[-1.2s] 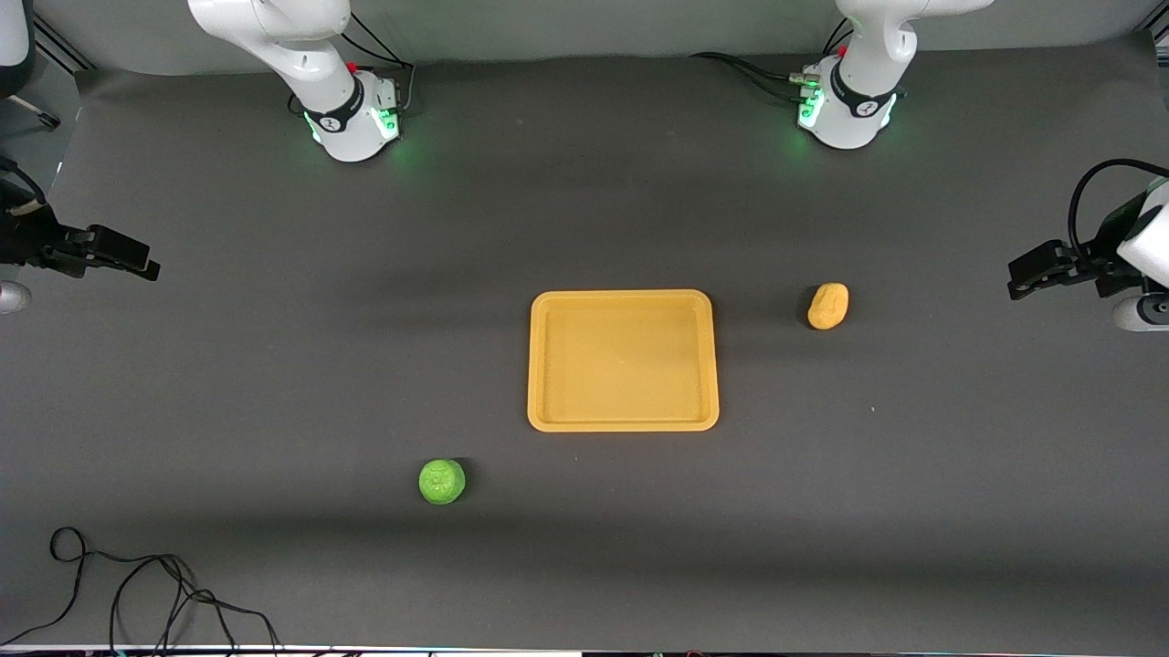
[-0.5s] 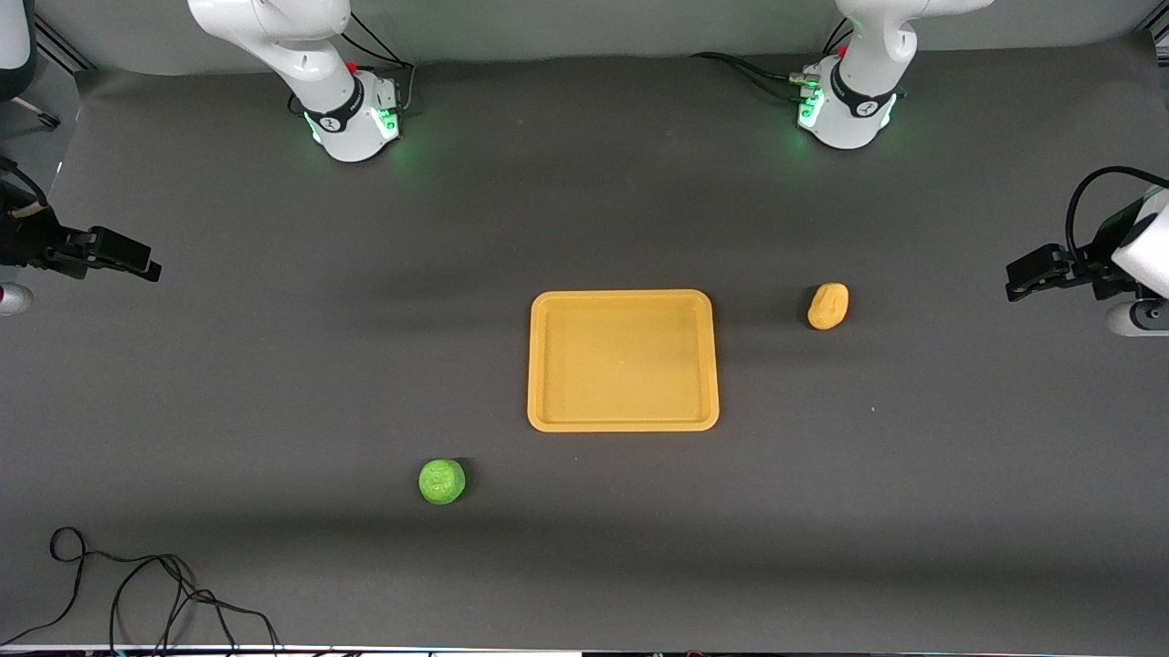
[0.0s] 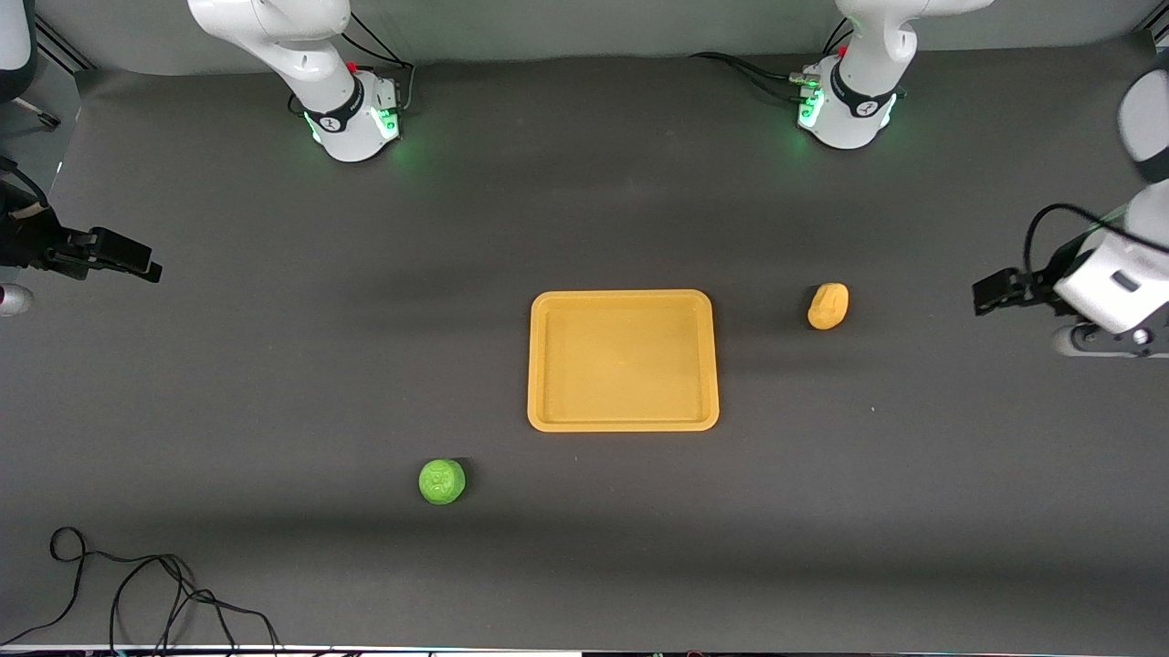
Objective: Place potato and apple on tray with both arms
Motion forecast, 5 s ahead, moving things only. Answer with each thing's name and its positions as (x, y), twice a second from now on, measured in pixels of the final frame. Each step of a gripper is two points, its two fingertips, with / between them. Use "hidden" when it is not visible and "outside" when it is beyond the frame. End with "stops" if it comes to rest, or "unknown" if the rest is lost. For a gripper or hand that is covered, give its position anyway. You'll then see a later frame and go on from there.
yellow potato: (827, 305) (827, 305) (827, 305) (827, 303) (826, 290) (809, 301) (762, 319) (714, 336) (686, 351) stops
green apple: (442, 480) (442, 480) (442, 480) (442, 480) (442, 480) (442, 480) (440, 481) (439, 481) (406, 456) (365, 394) (420, 334)
robot's left gripper: (979, 309)/(1053, 309) (911, 332)/(972, 335) (859, 321)/(912, 328) (805, 301)/(851, 311) (808, 297)/(833, 302) (791, 323)/(817, 324) (706, 345)/(734, 343) (680, 362)/(706, 359) (675, 362)/(702, 360) (668, 370)/(717, 366) (813, 346)/(874, 342)
robot's right gripper: (90, 273)/(156, 276) (140, 288)/(205, 285) (269, 337)/(336, 331) (326, 408)/(390, 404) (372, 460)/(430, 458) (401, 481)/(453, 478) (411, 485)/(461, 483) (418, 485)/(456, 484) (388, 470)/(426, 469) (328, 388)/(372, 387) (381, 337)/(423, 337)

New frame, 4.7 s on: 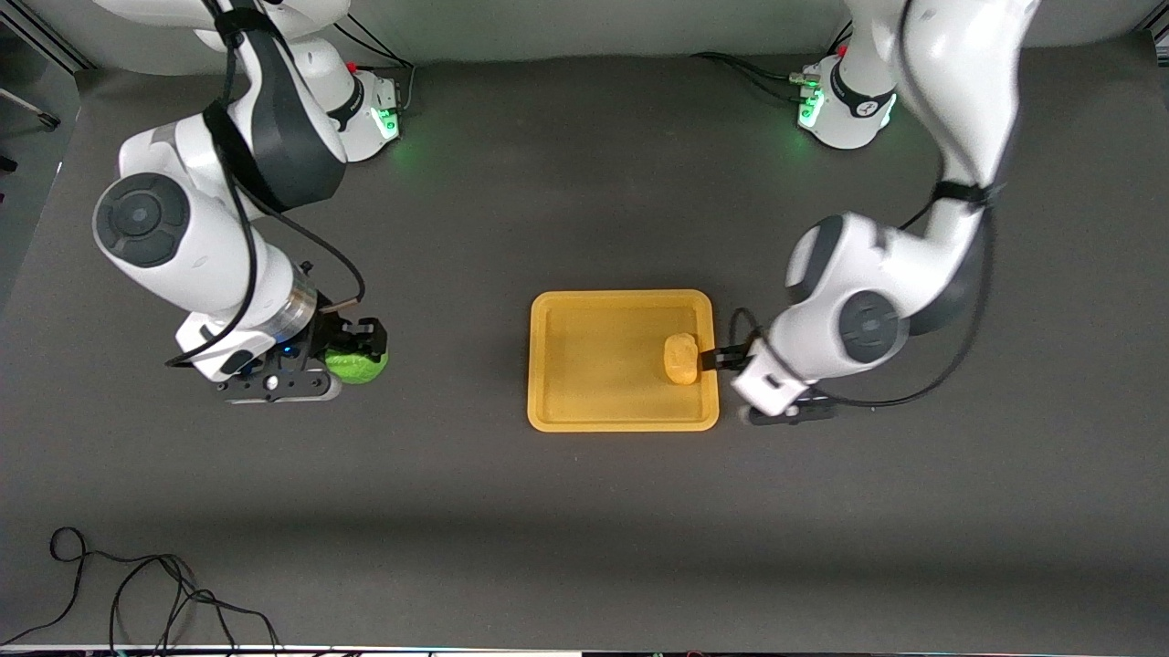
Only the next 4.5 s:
green apple: (356, 356) (483, 312) (607, 300) hidden (610, 358) stops
robot's left gripper: (712, 363)/(765, 358) (913, 325)/(983, 326) (1000, 274)/(1079, 278) (994, 270)/(1072, 275) (1001, 269)/(1081, 275) stops
robot's right gripper: (333, 357)/(376, 356) (459, 311)/(500, 314) (587, 295)/(624, 303) (595, 349)/(628, 356) (592, 355)/(626, 362) (582, 348)/(632, 360) (506, 293)/(567, 312) (299, 297)/(370, 307) (89, 290)/(163, 288) (77, 290)/(147, 288)

